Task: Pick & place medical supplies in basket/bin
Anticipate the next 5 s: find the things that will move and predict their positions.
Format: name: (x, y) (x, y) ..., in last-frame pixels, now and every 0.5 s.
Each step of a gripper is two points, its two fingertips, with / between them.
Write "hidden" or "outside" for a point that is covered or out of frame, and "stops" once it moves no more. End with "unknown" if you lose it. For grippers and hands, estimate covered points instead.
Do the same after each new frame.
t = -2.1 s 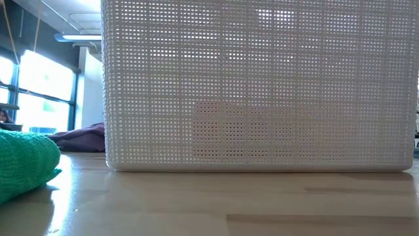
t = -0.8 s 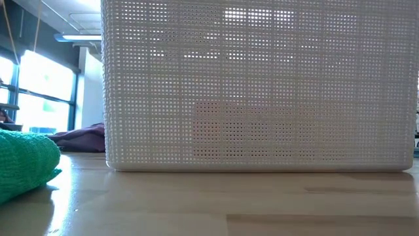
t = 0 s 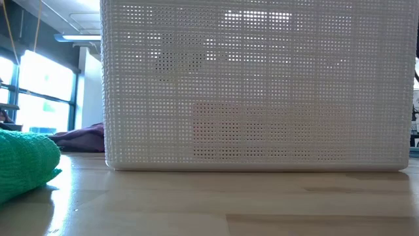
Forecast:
white perforated plastic basket: (257, 71) (251, 73) stops
tan bandage roll: (179, 79) (174, 107) (170, 119) (171, 134) stops
right gripper: (161, 82)/(190, 80) (159, 108)/(183, 110) (154, 116)/(181, 119) (155, 130)/(183, 132) (153, 121)/(184, 125) (146, 106)/(176, 110) (157, 79)/(169, 90) (163, 72)/(170, 80) (164, 86)/(170, 91) (165, 100)/(171, 103) (164, 115)/(171, 118)

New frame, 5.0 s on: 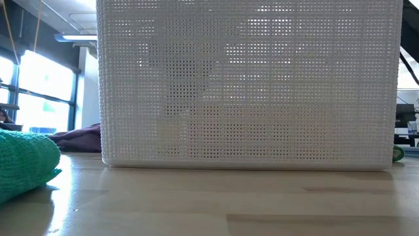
white perforated plastic basket: (249, 74) (249, 74) (249, 74) (248, 74) (242, 76) (238, 78) stops
right gripper: (164, 115)/(171, 118) (164, 123)/(171, 125) (164, 127)/(171, 128) (164, 129)/(171, 131) (163, 131)/(170, 133) (163, 132)/(170, 134) (163, 132)/(170, 134) (165, 121)/(171, 123) (169, 102)/(175, 104) (181, 60)/(188, 61) (177, 85)/(184, 86)

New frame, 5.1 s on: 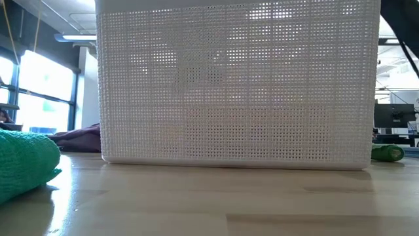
right gripper: (175, 93)/(182, 95) (164, 122)/(171, 124) (165, 123)/(172, 125) (165, 124)/(171, 126) (164, 127)/(170, 128) (165, 122)/(172, 124) (171, 95)/(178, 96) (191, 37)/(199, 38) (205, 49)/(218, 50) (204, 56)/(217, 57) (204, 64)/(215, 65)

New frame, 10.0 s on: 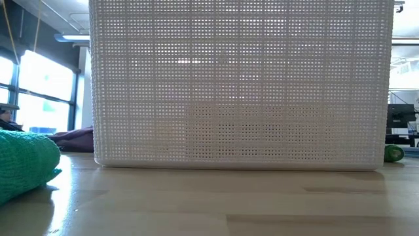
left gripper: outside outside outside outside outside outside outside outside (180, 79)/(207, 68) (178, 96)/(205, 87) (169, 95)/(196, 87)

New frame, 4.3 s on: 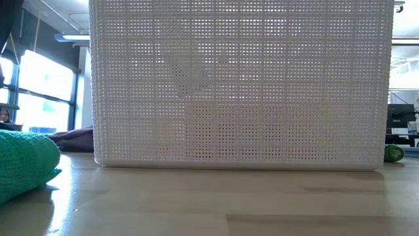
left gripper: (181, 96)/(208, 87) (172, 95)/(200, 87) (163, 94)/(191, 88) (156, 103)/(185, 97) (150, 120)/(183, 116) (148, 135)/(180, 135) (148, 138)/(179, 139) (147, 138)/(177, 140) (147, 140)/(176, 143) (147, 145)/(175, 150) (147, 146)/(173, 152)

